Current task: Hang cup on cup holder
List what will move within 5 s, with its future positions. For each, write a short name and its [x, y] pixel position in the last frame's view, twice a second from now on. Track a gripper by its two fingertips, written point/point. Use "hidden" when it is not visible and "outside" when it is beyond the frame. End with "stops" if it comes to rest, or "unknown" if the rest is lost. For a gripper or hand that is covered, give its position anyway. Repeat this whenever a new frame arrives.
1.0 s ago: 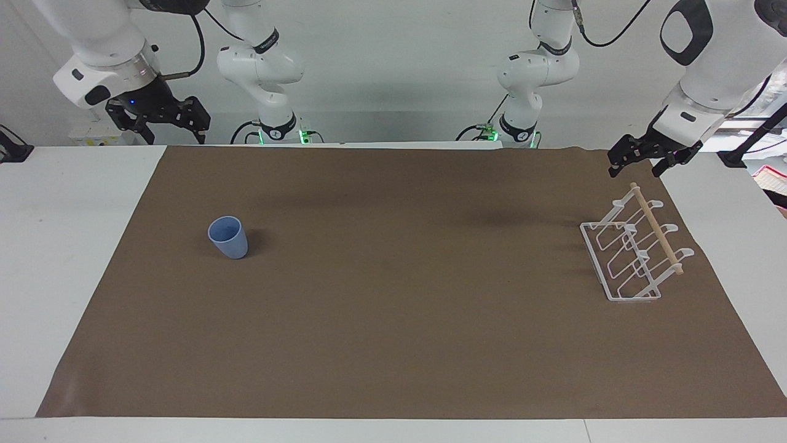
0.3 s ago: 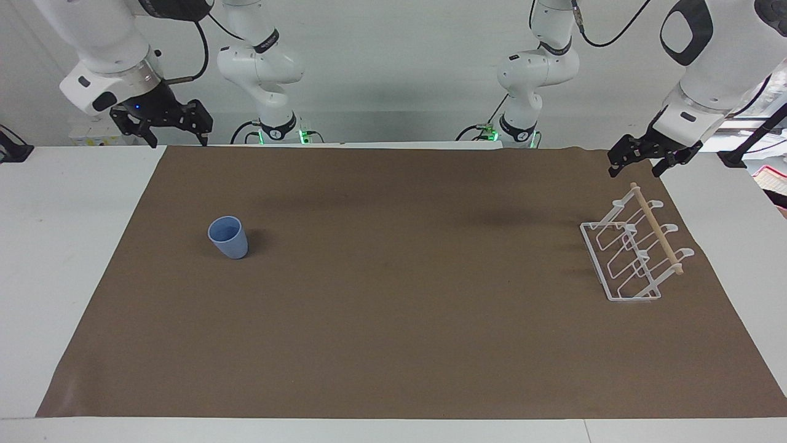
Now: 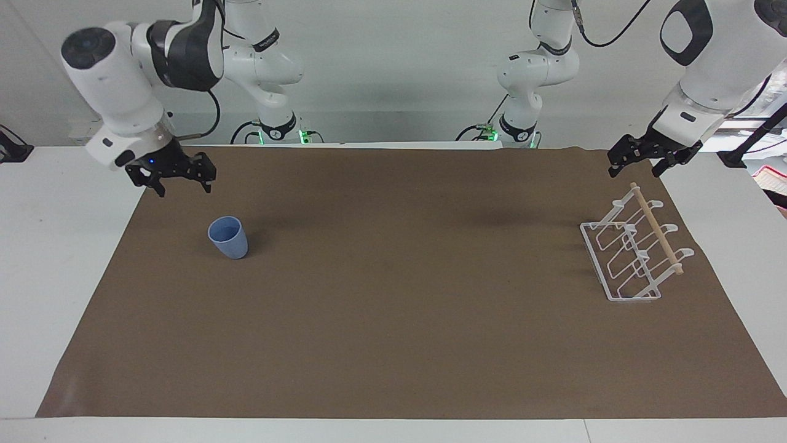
blue plastic cup: [229, 237] [229, 237] [229, 237] [237, 229] [354, 182] [442, 149] [460, 138] [460, 138] [459, 140] [504, 155] [581, 188]
robot's left gripper: [614, 173]/[655, 172] [614, 173]/[655, 172] [613, 173]/[653, 172] [596, 176]/[633, 170] [563, 196]/[581, 175] [516, 188]/[515, 159] [485, 183]/[481, 150] [475, 160]/[474, 125] [456, 163]/[454, 135] [510, 180]/[503, 154] [595, 206]/[589, 180]
robot's right gripper: [166, 195]/[209, 191] [189, 231]/[225, 227] [207, 236]/[225, 233] [220, 232]/[222, 232] [338, 194]/[339, 193] [428, 157]/[429, 156] [447, 143]/[448, 142] [446, 143]/[448, 143] [444, 147]/[445, 147] [417, 168]/[429, 161] [268, 207]/[302, 201]

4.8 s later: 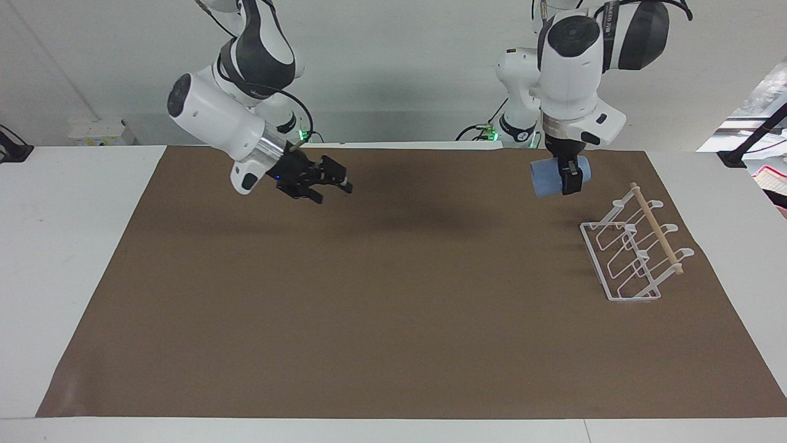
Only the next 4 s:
blue plastic cup: [559, 175] [617, 208] [654, 232] [646, 246] [633, 264] [630, 268] stops
robot's left gripper: [571, 193]/[562, 168] [644, 230]/[638, 201] [677, 249]/[665, 221] [665, 261]/[654, 234] [679, 280]/[663, 245] [719, 229]/[698, 192] [685, 233]/[689, 195] [613, 221]/[638, 199] [588, 194]/[628, 188]
robot's right gripper: [321, 200]/[349, 191] [194, 190]/[233, 191] [142, 145]/[188, 148] stops

